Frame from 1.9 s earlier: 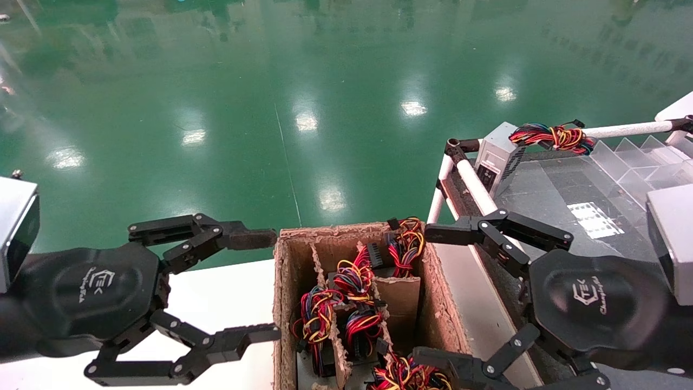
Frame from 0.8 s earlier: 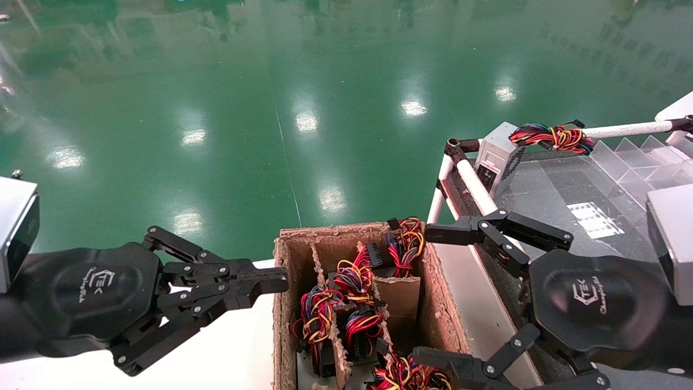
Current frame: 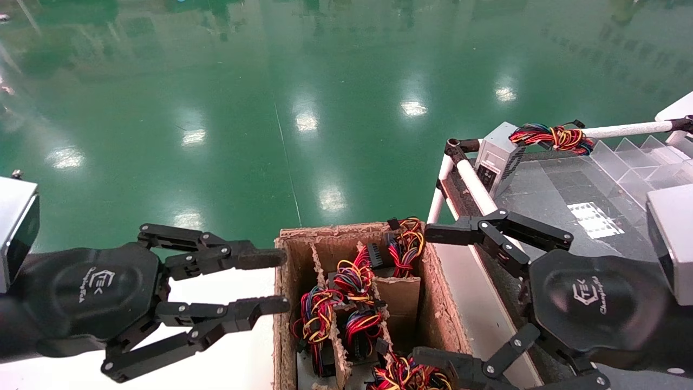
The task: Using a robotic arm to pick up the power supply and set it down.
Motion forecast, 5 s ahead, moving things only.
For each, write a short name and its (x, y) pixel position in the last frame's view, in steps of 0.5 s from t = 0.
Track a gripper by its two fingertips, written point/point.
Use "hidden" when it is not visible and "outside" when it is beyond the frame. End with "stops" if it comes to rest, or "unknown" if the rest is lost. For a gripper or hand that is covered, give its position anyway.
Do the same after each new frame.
grey power supply with coloured cables: (398, 275) (398, 275) (398, 275) (398, 275) (398, 275) (398, 276) (396, 278) (395, 276) (394, 273) (396, 253) (401, 225)
robot's left gripper: (239, 277)/(241, 257) (231, 297)/(236, 240) (218, 316)/(228, 227) (213, 322)/(224, 224) stops
robot's right gripper: (407, 330)/(417, 242) (413, 308)/(425, 235) (407, 264)/(425, 221) (402, 247)/(421, 213) (400, 249)/(416, 217) (401, 252)/(412, 230) (403, 250)/(407, 242) (399, 245)/(400, 243) (398, 231)/(399, 229) (403, 186)/(404, 184) (414, 122)/(415, 120)

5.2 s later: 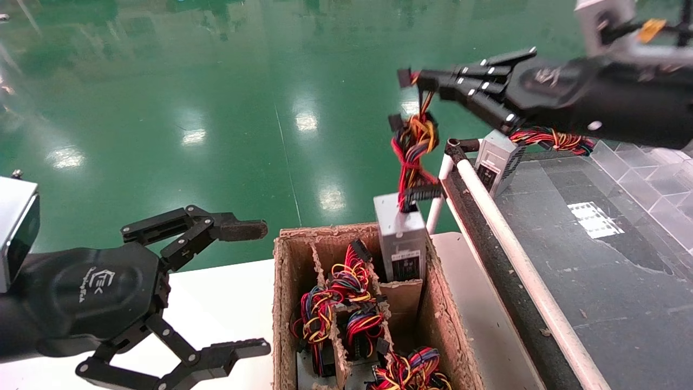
grey power supply with coloured cables: (405, 210) (459, 180) (536, 154) (570, 182) (556, 182) (546, 178) (536, 175) (532, 174) (536, 180) (539, 188) (539, 191)
robot's right gripper: (426, 91)/(428, 89) (493, 10)/(495, 8) outside (637, 40)/(640, 38) (617, 62)/(619, 61) (598, 62)/(600, 61) (595, 83)/(598, 82) (590, 97)/(593, 95) (597, 114)/(609, 108) (600, 118)/(630, 104) (591, 98)/(628, 76)

